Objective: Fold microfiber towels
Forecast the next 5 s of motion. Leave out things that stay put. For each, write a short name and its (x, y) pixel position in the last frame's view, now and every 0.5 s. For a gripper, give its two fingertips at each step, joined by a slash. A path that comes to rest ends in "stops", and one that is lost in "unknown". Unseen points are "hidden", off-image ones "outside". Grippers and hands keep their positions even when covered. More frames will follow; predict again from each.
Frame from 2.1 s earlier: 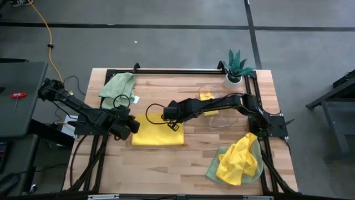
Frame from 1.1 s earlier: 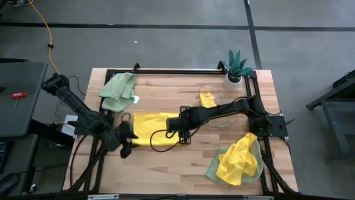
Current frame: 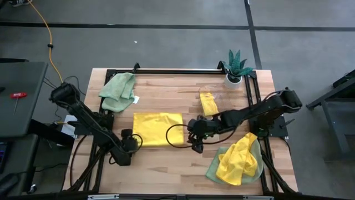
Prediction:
yellow microfiber towel: (158, 129) (152, 135) (149, 138) (149, 138) (149, 138) (149, 139) (149, 139) (148, 139) (148, 140) (147, 142) (148, 143)
robot's left gripper: (134, 146)/(134, 153) (126, 154)/(126, 154) (125, 154)/(124, 159) (146, 141)/(146, 143) (146, 148)/(146, 149) (146, 151)/(146, 151) (146, 151)/(146, 151) (146, 151)/(146, 151) (146, 152)/(146, 152) (148, 150)/(148, 150) (158, 144)/(158, 144)
robot's right gripper: (187, 142)/(189, 134) (185, 138)/(187, 131) (183, 135)/(186, 128) (172, 133)/(177, 131) (171, 131)/(176, 132) (168, 130)/(173, 131) (161, 125)/(165, 127) (159, 115)/(163, 116) (172, 123)/(176, 121) (170, 131)/(175, 131) (169, 132)/(174, 134)

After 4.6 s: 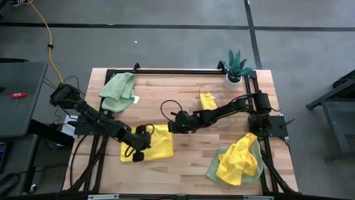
robot's left gripper: (150, 148)/(150, 148) (159, 145)/(159, 145) stops
robot's right gripper: (170, 131)/(175, 131) (169, 133)/(174, 135) (165, 133)/(170, 135) (158, 118)/(162, 120) (174, 128)/(179, 128) (169, 133)/(174, 135) (165, 129)/(169, 130) (166, 124)/(170, 124) (173, 130)/(179, 130) (171, 130)/(176, 132) (168, 133)/(173, 135)

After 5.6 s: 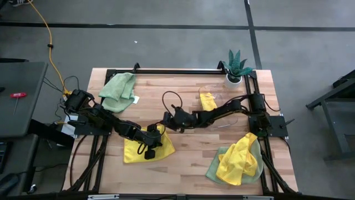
yellow microfiber towel: (149, 143) (150, 143) (150, 143) (150, 143) (150, 146) (149, 150) (148, 152) (148, 152) (149, 151) stops
robot's left gripper: (160, 146)/(160, 146) (160, 146)/(160, 146) (161, 146)/(161, 146) (164, 132)/(164, 132) (166, 141)/(166, 141) (163, 149)/(163, 149) (163, 149)/(163, 149) (163, 149)/(163, 149) (163, 149)/(163, 149) (166, 145)/(166, 145) (166, 146)/(166, 146)
robot's right gripper: (160, 122)/(164, 125) (162, 116)/(166, 118) (171, 112)/(176, 112) (172, 106)/(176, 104) (171, 122)/(175, 120) (174, 138)/(179, 136) (171, 149)/(176, 148) (162, 141)/(166, 140) (166, 135)/(170, 133) (180, 144)/(185, 141) (172, 144)/(176, 144)

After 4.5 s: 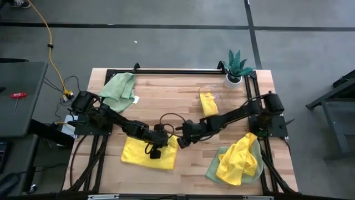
robot's left gripper: (166, 145)/(166, 145) (166, 146)/(166, 146) (166, 146)/(166, 146) (166, 145)/(166, 145) (166, 144)/(166, 144) (166, 144)/(166, 144) (166, 144)/(166, 144) (167, 143)/(167, 143) (171, 136)/(171, 136) (166, 134)/(166, 134) (136, 148)/(136, 148)
robot's right gripper: (180, 144)/(185, 141) (172, 144)/(176, 144) (164, 140)/(168, 141) (163, 142)/(167, 142) (162, 137)/(166, 137) (163, 135)/(167, 135) (167, 136)/(171, 135) (173, 131)/(177, 129) (180, 126)/(183, 123) (180, 121)/(184, 117) (179, 124)/(182, 120)

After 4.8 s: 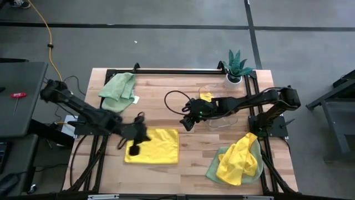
yellow microfiber towel: (152, 146) (152, 146) (152, 146) (152, 146) (152, 146) (152, 146) (152, 146) (152, 146) (152, 146) (155, 145) (161, 143)
robot's left gripper: (150, 140)/(150, 140) (124, 154)/(124, 155) (126, 158)/(123, 165) (126, 159)/(122, 165) (126, 159)/(126, 159) (127, 158)/(126, 159) (126, 159)/(126, 159) (126, 160)/(126, 160) (126, 160)/(126, 160) (126, 160)/(126, 160) (132, 156)/(132, 156)
robot's right gripper: (180, 122)/(183, 118) (178, 124)/(181, 121) (177, 123)/(181, 119) (179, 123)/(182, 120) (179, 129)/(181, 124) (179, 151)/(178, 144) (178, 169)/(176, 162) (177, 167)/(176, 160) (178, 168)/(176, 161) (179, 166)/(178, 163) (183, 163)/(183, 163)

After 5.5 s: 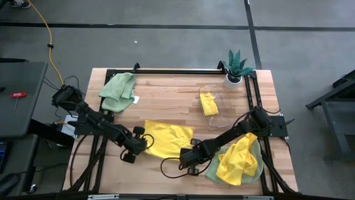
robot's left gripper: (142, 148)/(141, 148) (139, 153)/(139, 154) (139, 156)/(139, 156) (136, 158)/(136, 158) stops
robot's right gripper: (191, 159)/(191, 159) (196, 156)/(196, 156) (198, 154)/(198, 154) (204, 153)/(204, 153) (193, 157)/(193, 157) (192, 158)/(192, 156) (192, 161)/(191, 153) (193, 161)/(191, 153) (193, 161)/(190, 153) (192, 161)/(189, 153) (189, 161)/(186, 153)

